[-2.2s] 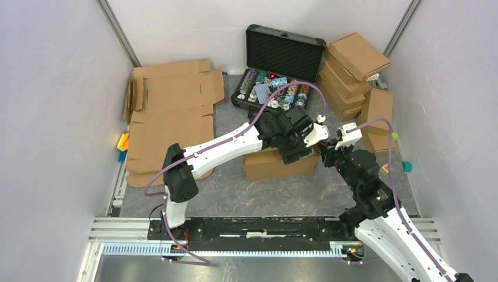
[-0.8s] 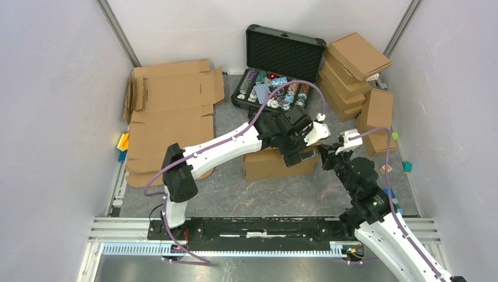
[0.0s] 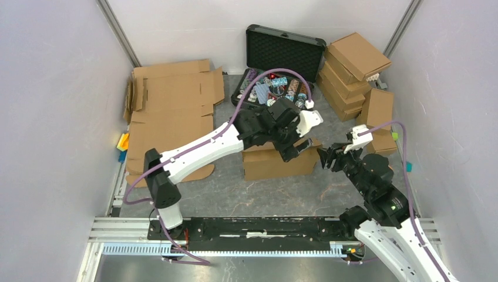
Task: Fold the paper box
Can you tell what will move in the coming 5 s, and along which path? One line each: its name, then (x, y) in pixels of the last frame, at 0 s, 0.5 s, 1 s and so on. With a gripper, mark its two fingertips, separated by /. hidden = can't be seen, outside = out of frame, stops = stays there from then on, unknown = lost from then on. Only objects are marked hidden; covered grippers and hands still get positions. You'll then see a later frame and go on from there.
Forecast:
robot's left gripper: (287, 136)/(297, 155) (250, 134)/(250, 134) (249, 146)/(249, 146) (246, 152)/(246, 152) (251, 152)/(251, 152) (249, 159)/(249, 159) (251, 168)/(251, 168) (253, 170)/(253, 170) stops
robot's right gripper: (318, 147)/(332, 143) (317, 133)/(317, 133) (315, 140)/(315, 140) (315, 141)/(315, 141) (318, 138)/(318, 138) (317, 140)/(317, 140) (316, 140)/(316, 140) (315, 139)/(315, 139) (316, 137)/(316, 137) (315, 140)/(315, 140) (315, 143)/(315, 143)

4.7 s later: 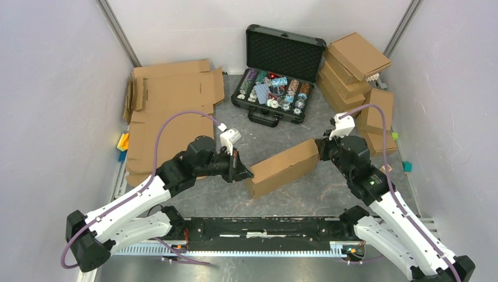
brown paper box: (282, 167) (282, 167) (282, 167) (281, 167) (280, 167) (280, 166) (280, 166) (281, 166) (282, 167) (287, 157) (280, 156)
robot's left gripper: (253, 174)/(253, 174) (253, 173)/(253, 173) (255, 177)/(255, 177) (254, 179)/(254, 179) (252, 176)/(252, 176) (245, 166)/(252, 170) (243, 153)/(260, 165) (260, 158)/(273, 176) (259, 162)/(268, 177) (259, 153)/(265, 170) (260, 151)/(262, 168)
robot's right gripper: (317, 139)/(317, 139) (315, 142)/(315, 142) (315, 142)/(315, 142) (314, 141)/(314, 141) (314, 142)/(314, 142) (311, 148)/(316, 147) (307, 150)/(329, 144) (320, 147)/(344, 140) (323, 154)/(346, 142) (309, 173)/(322, 148) (296, 171)/(298, 145)

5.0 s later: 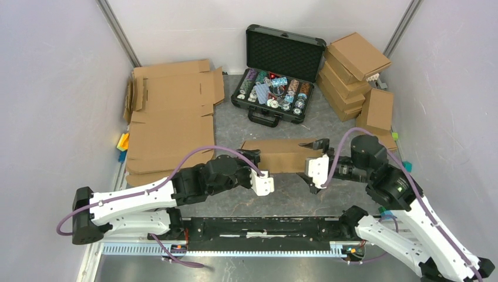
brown paper box: (280, 156) (279, 155) (278, 153) (288, 150) (323, 142) (344, 143) (357, 149) (351, 154) stops
robot's left gripper: (260, 151)/(262, 168) (260, 150)/(261, 167) (259, 149)/(261, 165) (256, 149)/(260, 168) (235, 145)/(252, 167) (241, 155)/(257, 174) (232, 150)/(252, 164) (216, 143)/(237, 151) (181, 136)/(203, 135) (168, 143)/(188, 138) (173, 136)/(192, 133)
robot's right gripper: (296, 171)/(297, 145) (289, 175)/(287, 148) (288, 169)/(288, 147) (291, 166)/(293, 149) (319, 158)/(327, 143) (329, 157)/(338, 144) (337, 160)/(349, 143) (304, 146)/(324, 132) (331, 147)/(355, 146) (338, 137)/(361, 139) (339, 136)/(362, 138)

